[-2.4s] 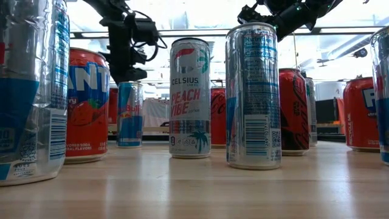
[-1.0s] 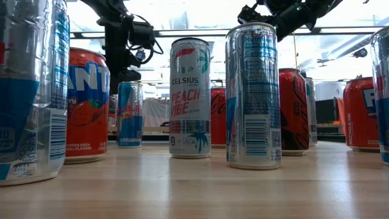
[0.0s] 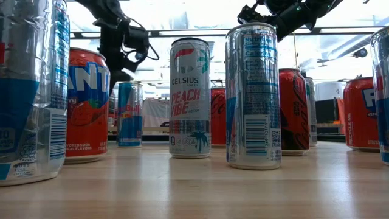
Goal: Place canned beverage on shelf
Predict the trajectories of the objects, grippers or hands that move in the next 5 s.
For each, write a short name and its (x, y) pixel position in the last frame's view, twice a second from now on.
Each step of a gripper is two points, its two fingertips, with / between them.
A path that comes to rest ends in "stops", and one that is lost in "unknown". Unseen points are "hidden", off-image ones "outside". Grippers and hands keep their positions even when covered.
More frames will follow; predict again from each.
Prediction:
robot's left gripper: (106, 96)/(106, 96) (105, 96)/(105, 96) (106, 96)/(106, 96) (103, 96)/(103, 96) (109, 86)/(109, 86) (136, 34)/(136, 34) (138, 18)/(138, 18) (135, 18)/(135, 18) (134, 21)/(134, 21) (131, 25)/(131, 25) (132, 25)/(132, 25)
robot's right gripper: (224, 65)/(224, 65) (224, 65)/(224, 65) (224, 65)/(224, 65) (224, 65)/(224, 65) (223, 64)/(223, 64) (221, 59)/(221, 59) (227, 58)/(227, 58) (255, 77)/(255, 77) (255, 90)/(256, 90) (246, 88)/(256, 90) (242, 91)/(260, 93)

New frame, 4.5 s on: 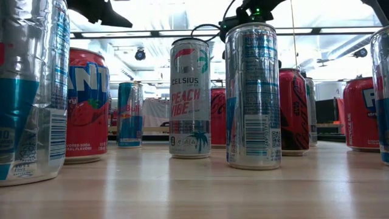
red strawberry Fanta can: hidden hidden hidden hidden hidden hidden (187, 40) (168, 59) (168, 82) (172, 96) (174, 102)
robot's left gripper: (131, 25)/(131, 25) (132, 25)/(132, 25) (132, 25)/(132, 25) (132, 25)/(132, 25) (132, 25)/(132, 25) (132, 25)/(132, 25) (132, 23)/(132, 23) (131, 22)/(131, 22) (123, 19)/(123, 19) stops
robot's right gripper: (246, 88)/(256, 90) (242, 91)/(260, 93) (242, 101)/(261, 102) (242, 112)/(261, 112) (242, 110)/(257, 111) (229, 60)/(242, 62) (192, 26)/(204, 34) (166, 44)/(178, 53) (166, 70)/(178, 76) (171, 85)/(182, 91) (172, 92)/(183, 97)

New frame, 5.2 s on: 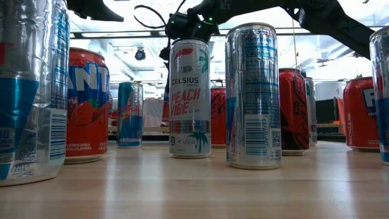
red strawberry Fanta can: (173, 103) (172, 103) (172, 103) (167, 104) (154, 104) (146, 105) (146, 105) (146, 105) (147, 105) (144, 105) (135, 106)
robot's left gripper: (123, 19)/(123, 19) (123, 19)/(123, 19) (123, 21)/(123, 21) (123, 22)/(123, 22) (123, 22)/(123, 22) (126, 26)/(126, 26) (140, 45)/(140, 45) (148, 63)/(148, 63) (146, 85)/(146, 85) (143, 87)/(143, 87) (134, 87)/(134, 87)
robot's right gripper: (169, 91)/(181, 96) (165, 88)/(178, 92) (185, 76)/(191, 79) (184, 88)/(184, 88) (162, 93)/(162, 93) (157, 86)/(157, 86) (169, 50)/(169, 50) (186, 54)/(186, 54) (204, 48)/(204, 48) (212, 43)/(212, 43) (212, 45)/(212, 45)

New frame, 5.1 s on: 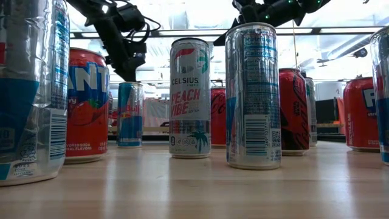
robot's left gripper: (134, 87)/(134, 87) (134, 74)/(134, 74) (138, 76)/(138, 76) (137, 88)/(137, 88) (132, 88)/(132, 88) (125, 93)/(125, 93) (124, 93)/(124, 93) (130, 91)/(130, 91) (145, 83)/(145, 83) (147, 82)/(147, 82) (149, 79)/(149, 79)
robot's right gripper: (212, 45)/(212, 45) (214, 48)/(214, 48) (214, 49)/(214, 49) (214, 49)/(214, 49) (214, 49)/(214, 49) (215, 51)/(215, 51) stops

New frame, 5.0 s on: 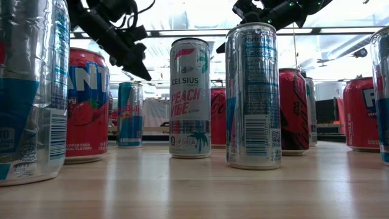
robot's left gripper: (149, 79)/(149, 79) (153, 76)/(153, 76) (145, 81)/(145, 81) (140, 84)/(140, 84) (136, 84)/(136, 84) (135, 73)/(135, 73) (135, 81)/(135, 81) (129, 88)/(129, 88) (126, 86)/(126, 86) (143, 88)/(143, 88) (137, 99)/(137, 99)

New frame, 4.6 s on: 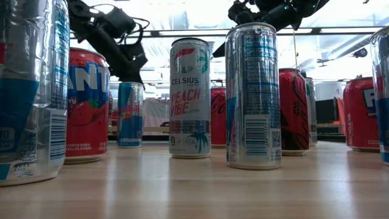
robot's left gripper: (142, 90)/(142, 90) (136, 101)/(136, 101) (134, 102)/(134, 102) (142, 91)/(142, 91) (144, 89)/(144, 89) (146, 84)/(146, 84) (140, 92)/(140, 92) (138, 92)/(138, 92) (136, 95)/(136, 95) (146, 84)/(146, 84) (157, 72)/(157, 72)

